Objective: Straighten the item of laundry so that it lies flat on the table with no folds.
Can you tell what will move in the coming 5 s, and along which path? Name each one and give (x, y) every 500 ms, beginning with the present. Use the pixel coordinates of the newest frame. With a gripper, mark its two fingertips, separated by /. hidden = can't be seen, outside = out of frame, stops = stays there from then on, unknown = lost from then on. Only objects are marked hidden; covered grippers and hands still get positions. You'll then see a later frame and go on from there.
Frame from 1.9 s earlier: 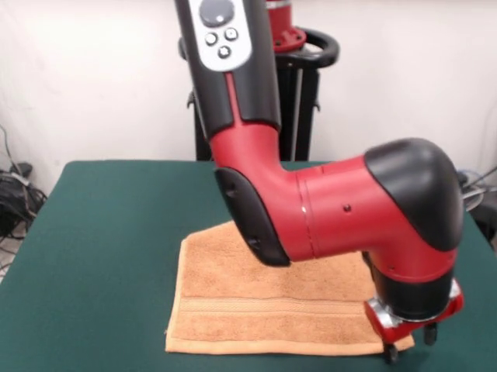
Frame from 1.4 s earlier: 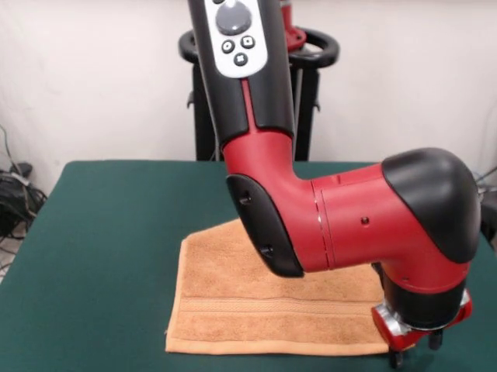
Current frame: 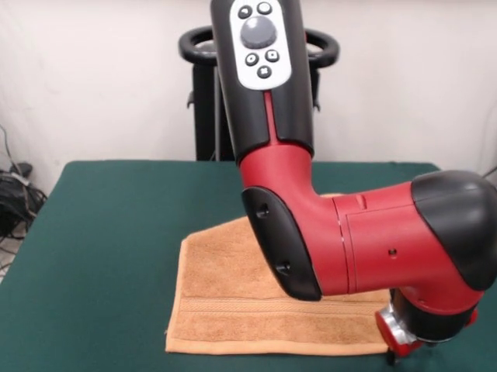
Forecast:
orange towel: (289, 282) (289, 282) (289, 282) (289, 282) (289, 282) (288, 280) (285, 277) (280, 275) (271, 277) (263, 282) (272, 290)
gripper: (432, 344)/(406, 358) (425, 341)/(399, 354) (422, 339)/(396, 352) (420, 339)/(394, 351) (420, 339)/(393, 351) (408, 342)/(397, 348) (394, 343)/(394, 343) (382, 334)/(382, 334) (363, 334)/(363, 334) (342, 337)/(342, 337) (353, 338)/(353, 338)

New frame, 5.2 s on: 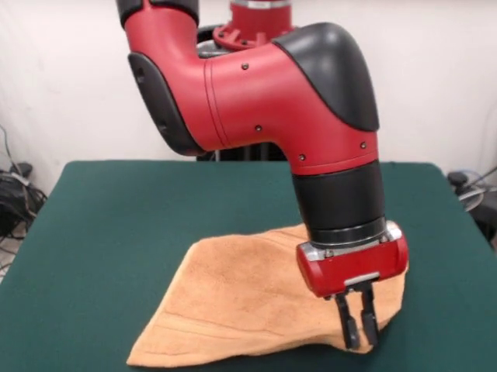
orange towel: (278, 295) (300, 312) (329, 334) (341, 344) (349, 347) (371, 352) (392, 339) (374, 295) (358, 262) (359, 257) (355, 258)
gripper: (367, 342)/(367, 342) (407, 349)/(407, 349) (452, 357)/(452, 357) (458, 350)/(458, 350) (468, 339)/(468, 339) (488, 311)/(488, 311) (481, 266)/(481, 266) (438, 186)/(438, 186) (418, 119)/(418, 119) (420, 95)/(420, 95) (436, 126)/(436, 126)

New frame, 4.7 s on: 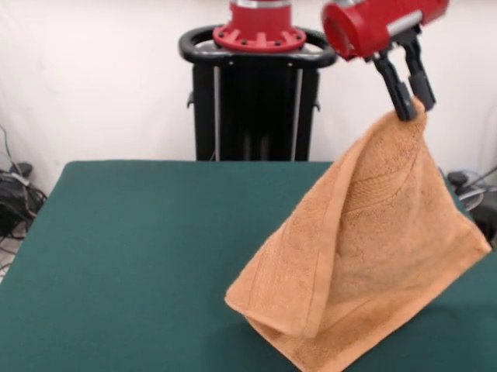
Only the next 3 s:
orange towel: (359, 255) (353, 260) (345, 260) (337, 253) (337, 248) (340, 246) (337, 243)
gripper: (426, 107)/(426, 107) (426, 136)/(426, 136) (368, 146)/(368, 146) (342, 130)/(342, 130) (340, 112)/(340, 112) (357, 105)/(357, 105) (353, 103)/(353, 103)

